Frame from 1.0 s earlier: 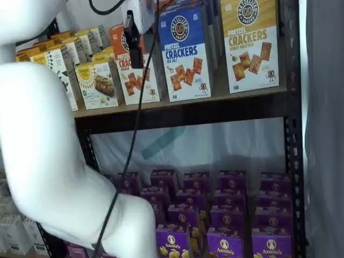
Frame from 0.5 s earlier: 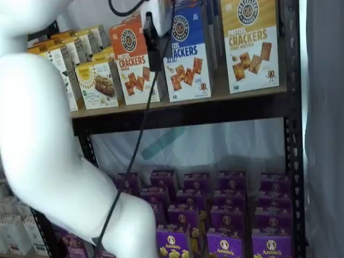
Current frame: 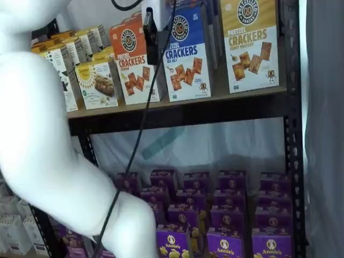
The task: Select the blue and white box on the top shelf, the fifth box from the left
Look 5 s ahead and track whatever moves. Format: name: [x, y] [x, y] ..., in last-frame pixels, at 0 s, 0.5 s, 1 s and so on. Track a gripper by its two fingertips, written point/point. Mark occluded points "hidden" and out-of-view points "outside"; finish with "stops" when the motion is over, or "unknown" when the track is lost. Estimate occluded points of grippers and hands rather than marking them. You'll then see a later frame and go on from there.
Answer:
black two-finger gripper: [153, 64]/[164, 49] [143, 49]/[155, 34] [147, 37]/[159, 23] [152, 24]/[163, 12] [157, 22]/[167, 10] [162, 25]/[172, 14] [164, 27]/[173, 15] [165, 28]/[174, 17] [166, 28]/[175, 18] [169, 33]/[177, 23] [170, 37]/[177, 27]

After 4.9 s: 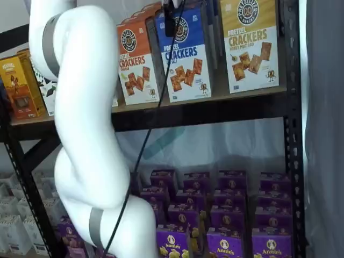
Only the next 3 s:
blue and white pretzel crackers box: [185, 55] [185, 55] [185, 55] [184, 55] [181, 55] [178, 62] [175, 70]
black two-finger gripper: [170, 37]/[177, 27] [170, 38]/[176, 29] [170, 39]/[176, 31] [168, 39]/[175, 31] [165, 39]/[172, 30] [159, 45]/[167, 36] [156, 53]/[163, 43]

